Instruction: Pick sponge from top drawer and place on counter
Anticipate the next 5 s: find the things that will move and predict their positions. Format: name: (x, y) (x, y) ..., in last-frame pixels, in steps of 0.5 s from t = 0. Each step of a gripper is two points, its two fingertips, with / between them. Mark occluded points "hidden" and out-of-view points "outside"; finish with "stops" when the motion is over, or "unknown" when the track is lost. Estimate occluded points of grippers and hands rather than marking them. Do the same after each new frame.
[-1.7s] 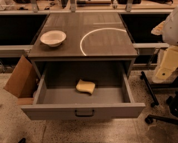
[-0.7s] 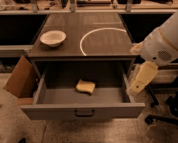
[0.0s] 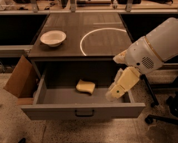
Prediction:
white gripper with yellow fingers: (109, 99)/(114, 59) (102, 104)/(110, 66) (96, 108)/(105, 72) (91, 108)/(101, 74) (90, 103)/(100, 71) (88, 97)/(98, 69) (86, 95)/(96, 69) (84, 95)/(95, 70) (82, 96)/(93, 72) (80, 97)/(91, 73) (79, 98)/(90, 75)

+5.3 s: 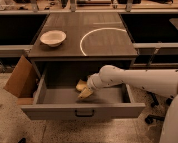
yellow sponge: (86, 87) (84, 88) (85, 87) (89, 88) (92, 85) (96, 78) (100, 67) (100, 59) (102, 53) (103, 42) (103, 35)
white gripper with yellow fingers: (79, 97)/(88, 77) (79, 94)/(85, 81) (81, 91)/(85, 82) (85, 92)/(89, 81) (88, 89)/(92, 78) (91, 83)/(96, 71) (95, 73)/(99, 59) (95, 65)/(99, 51) (97, 59)/(100, 45) (98, 47)/(102, 34) (98, 39)/(104, 27)

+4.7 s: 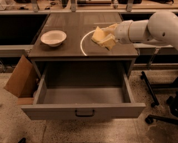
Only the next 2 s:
yellow sponge: (103, 38) (103, 34) (103, 29) (97, 42) (97, 42)
white gripper with yellow fingers: (98, 43)/(103, 30) (98, 38)/(104, 25) (97, 32)/(105, 20) (96, 39)/(112, 16) (98, 40)/(115, 15)

